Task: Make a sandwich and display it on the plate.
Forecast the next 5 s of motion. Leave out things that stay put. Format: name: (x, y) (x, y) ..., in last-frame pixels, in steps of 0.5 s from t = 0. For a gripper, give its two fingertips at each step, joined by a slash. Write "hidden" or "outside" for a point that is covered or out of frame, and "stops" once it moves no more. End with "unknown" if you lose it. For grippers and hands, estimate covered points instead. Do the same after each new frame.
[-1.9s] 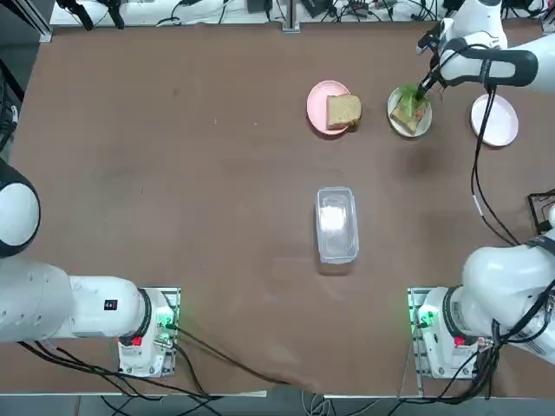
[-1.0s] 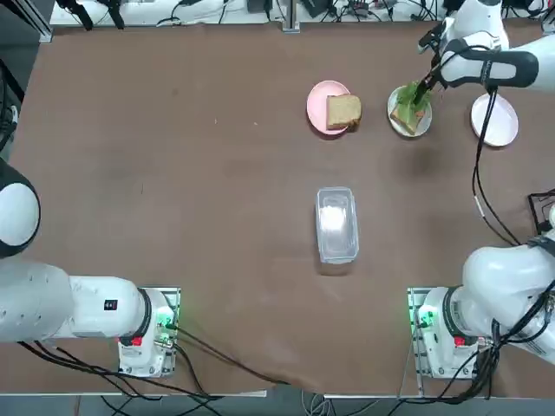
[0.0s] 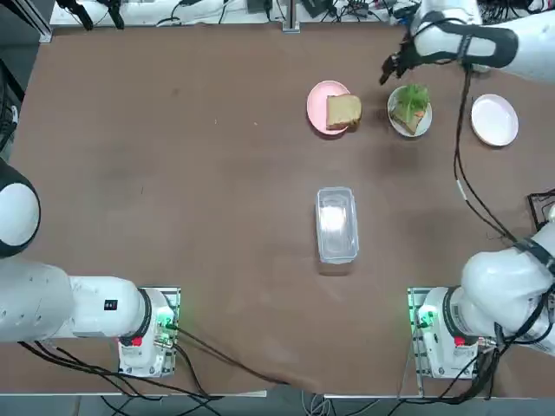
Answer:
slice of bread: (343, 112) (343, 112) (343, 112) (343, 112) (343, 112) (343, 112) (342, 112) (339, 109) (341, 103) (357, 88) (382, 83)
right gripper: (381, 83)/(398, 77) (371, 90)/(388, 88) (362, 96)/(378, 98) (352, 102)/(369, 108) (351, 104)/(364, 110) (350, 107)/(360, 111) (350, 107)/(355, 109) (348, 102)/(353, 105) (349, 93)/(353, 96) (365, 76)/(369, 78) (390, 71)/(393, 72)

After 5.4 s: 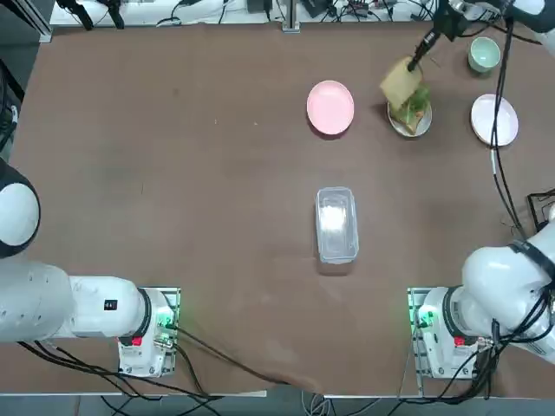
slice of bread: (401, 83) (416, 89) (422, 90) (423, 94) (419, 98) (415, 101) stops
right gripper: (409, 70)/(412, 71) (425, 75)/(428, 76) (431, 76)/(434, 77) (431, 80)/(434, 81) (428, 83)/(431, 85) (424, 85)/(427, 87) (424, 87)/(426, 89) (427, 85)/(429, 87) (430, 78)/(433, 80) (434, 63)/(436, 66) (448, 31)/(452, 33)

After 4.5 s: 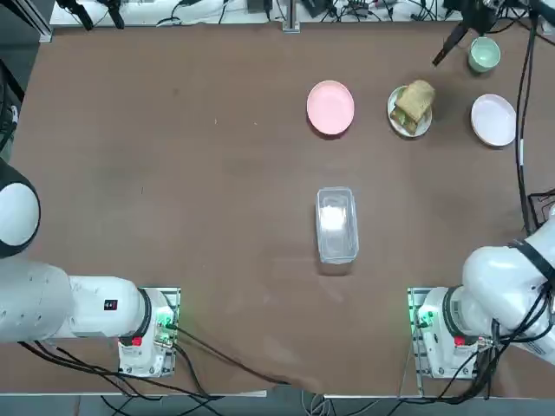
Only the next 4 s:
right gripper: (434, 63)/(436, 66) (448, 31)/(452, 33) outside outside outside outside outside outside outside

